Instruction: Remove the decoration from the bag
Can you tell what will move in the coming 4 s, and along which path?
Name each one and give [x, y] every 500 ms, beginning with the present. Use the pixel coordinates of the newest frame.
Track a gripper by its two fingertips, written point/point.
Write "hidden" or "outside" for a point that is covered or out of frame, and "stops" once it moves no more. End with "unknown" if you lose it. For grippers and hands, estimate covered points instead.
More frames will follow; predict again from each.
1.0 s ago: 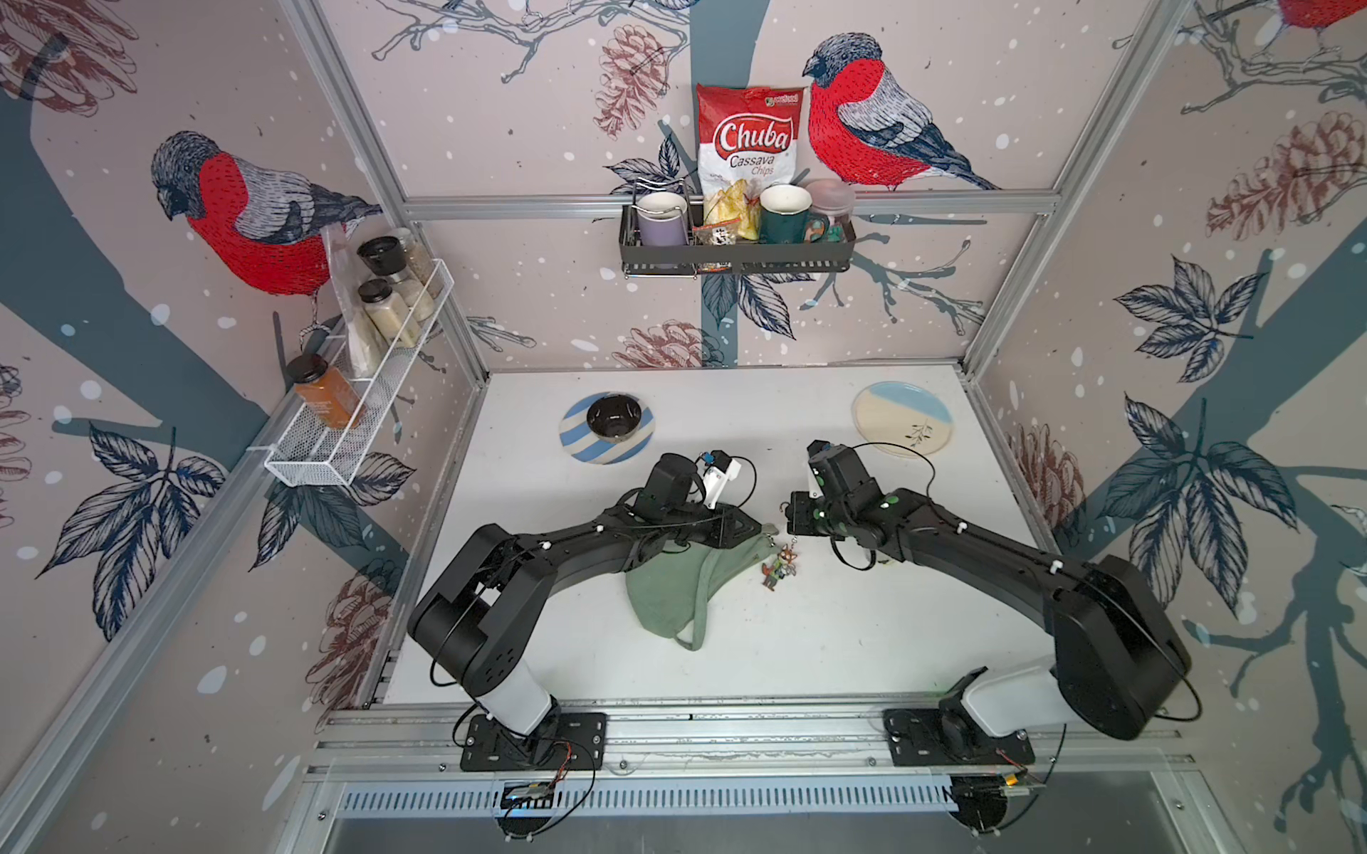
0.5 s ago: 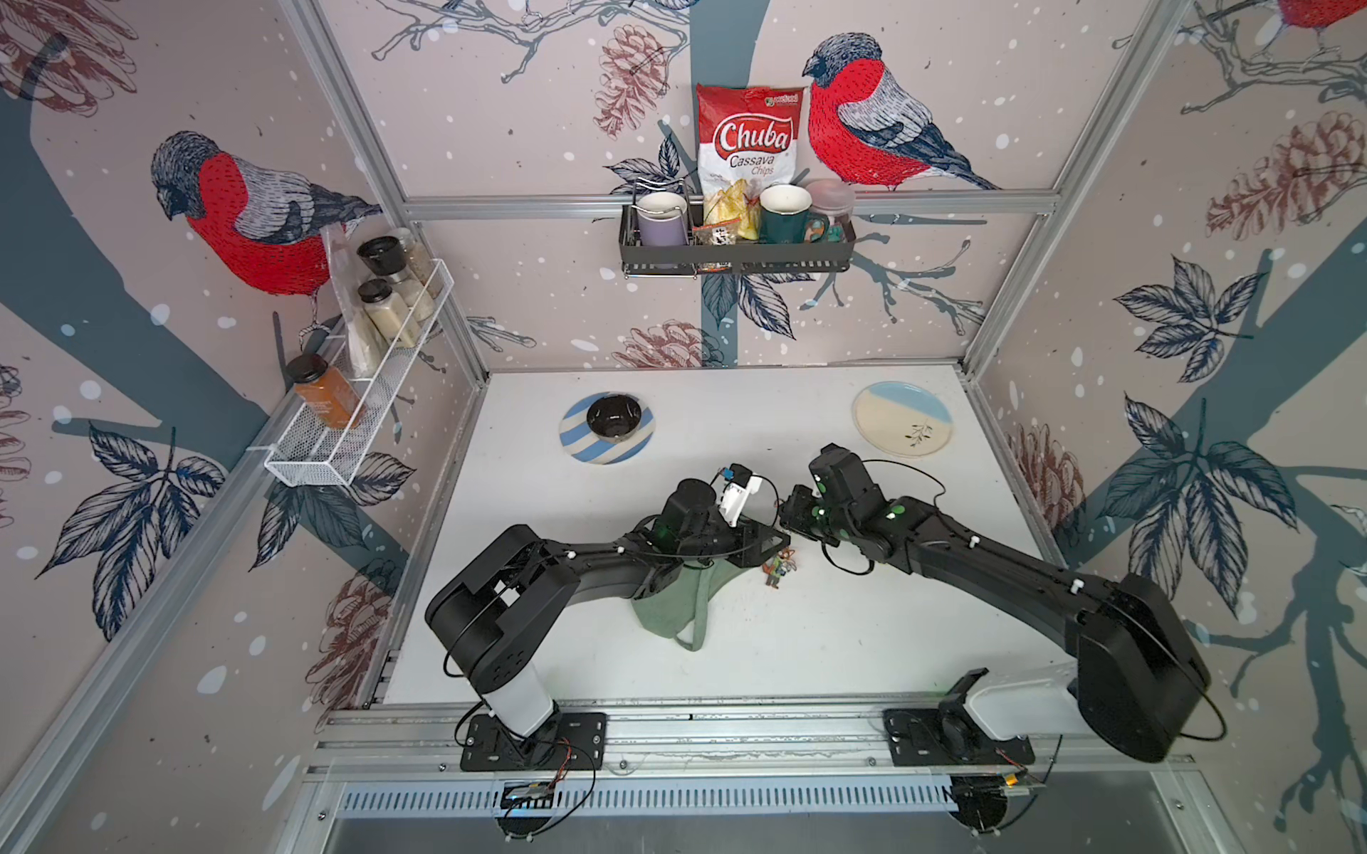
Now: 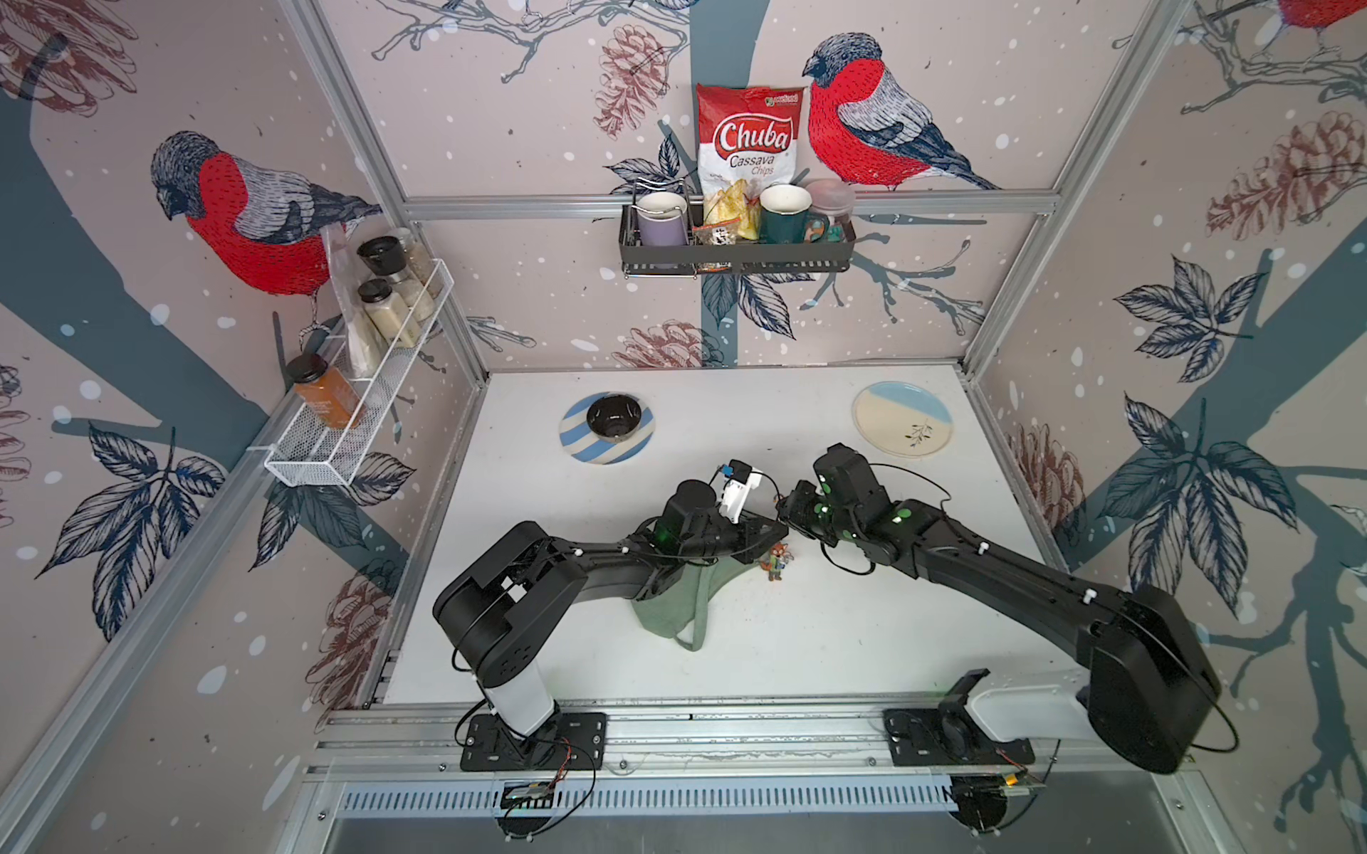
green fabric bag: [694, 581] [694, 578] [694, 576] [694, 576] [696, 571] [688, 557] stops
colourful figurine keychain: [775, 559] [776, 555] [778, 555] [783, 552] [789, 539] stops
robot's left gripper: [783, 528]/[788, 531] [786, 527]/[787, 527] [771, 522]/[772, 523] [809, 516]/[812, 516] [714, 523]/[741, 527] [636, 564]/[667, 558] [543, 473]/[602, 467] [509, 495]/[562, 486] [517, 490]/[569, 481]
robot's right gripper: [778, 505]/[782, 507] [776, 506]/[781, 509] [769, 505]/[794, 520] [820, 485]/[846, 503] [806, 530]/[835, 538] [777, 511]/[812, 518] [954, 453]/[1011, 483] [910, 486]/[965, 502] [912, 473]/[965, 489]

